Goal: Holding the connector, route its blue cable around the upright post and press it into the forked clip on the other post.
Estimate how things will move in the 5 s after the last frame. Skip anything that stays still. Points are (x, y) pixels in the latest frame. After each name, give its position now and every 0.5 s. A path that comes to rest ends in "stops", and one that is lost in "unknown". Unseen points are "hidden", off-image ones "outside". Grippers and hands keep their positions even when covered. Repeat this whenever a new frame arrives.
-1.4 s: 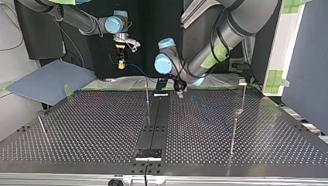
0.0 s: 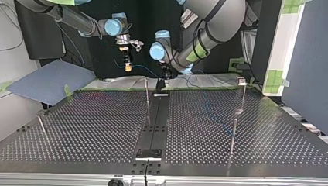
thin blue cable: (183, 78) (183, 77) (182, 76) (182, 75) (181, 74) (181, 73) (180, 73) (179, 74) (178, 74) (177, 76) (177, 78)
robot's left gripper: (168, 83) (166, 82) (168, 80) (167, 80) (165, 80) (164, 79) (164, 77) (162, 74) (160, 80) stops
robot's right gripper: (129, 68) (128, 68) (128, 69) (128, 69) (128, 69) (128, 69) (128, 69) (126, 70) (124, 73) (123, 76) (121, 79)

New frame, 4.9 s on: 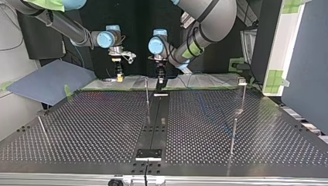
thin blue cable: (177, 78) (176, 80) (175, 82) (175, 85) (174, 87) stops
robot's left gripper: (161, 82) (160, 83) (160, 85) (160, 86) (160, 90) (160, 91) (160, 88) (153, 83) (151, 78) (149, 76) (149, 75)
robot's right gripper: (121, 78) (119, 79) (116, 79) (115, 81) stops

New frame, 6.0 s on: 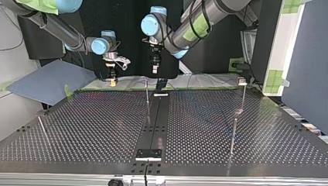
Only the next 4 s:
thin blue cable: (174, 88) (174, 88) (174, 88) (174, 88) (174, 88) (174, 88) (174, 88) (173, 91) (169, 97)
robot's left gripper: (155, 70) (161, 66) (166, 66) (173, 63) (179, 61) (182, 63) (183, 60) stops
robot's right gripper: (114, 83) (114, 83) (115, 83) (114, 83) (115, 83) (115, 83) (115, 83) (111, 83) (105, 92)

